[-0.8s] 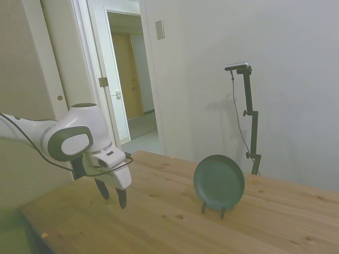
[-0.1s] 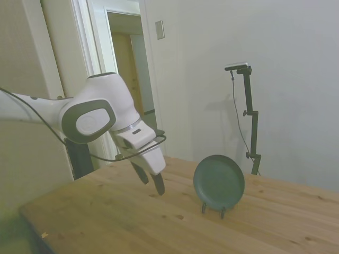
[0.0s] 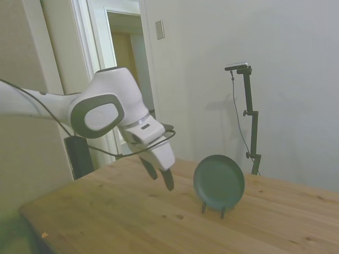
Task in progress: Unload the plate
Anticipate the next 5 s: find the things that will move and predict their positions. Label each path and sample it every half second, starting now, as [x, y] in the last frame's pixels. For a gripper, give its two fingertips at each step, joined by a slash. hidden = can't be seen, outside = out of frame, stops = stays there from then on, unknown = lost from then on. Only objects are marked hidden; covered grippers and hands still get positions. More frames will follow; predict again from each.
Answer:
green plate: [219, 183] [219, 183] [219, 183] [219, 183] [219, 183] [219, 183] [219, 183] [219, 182] [221, 180] [223, 177] [208, 177]
black wire plate stand: [218, 193] [218, 193] [218, 193] [218, 193] [218, 193] [218, 193] [218, 193] [219, 192] [222, 190] [226, 189] [227, 189]
gripper: [171, 186]/[157, 177] [199, 171]/[184, 163] [217, 158]/[203, 150] [215, 155]/[203, 149] [213, 159]/[201, 153] [210, 162]/[197, 155] [209, 163]/[195, 155] [209, 163]/[197, 157] [207, 162]/[199, 157] [203, 159]/[203, 159] [203, 153]/[203, 153]

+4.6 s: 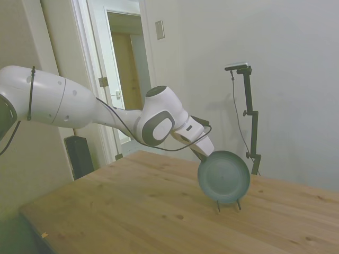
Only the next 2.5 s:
green plate: [224, 177] [204, 177] [185, 178] [167, 189] [172, 212] [174, 215]
gripper: [203, 159]/[203, 159] [203, 150]/[203, 150] [179, 133]/[179, 133] [153, 168]/[153, 168] [156, 193]/[156, 193] [158, 196]/[158, 196]

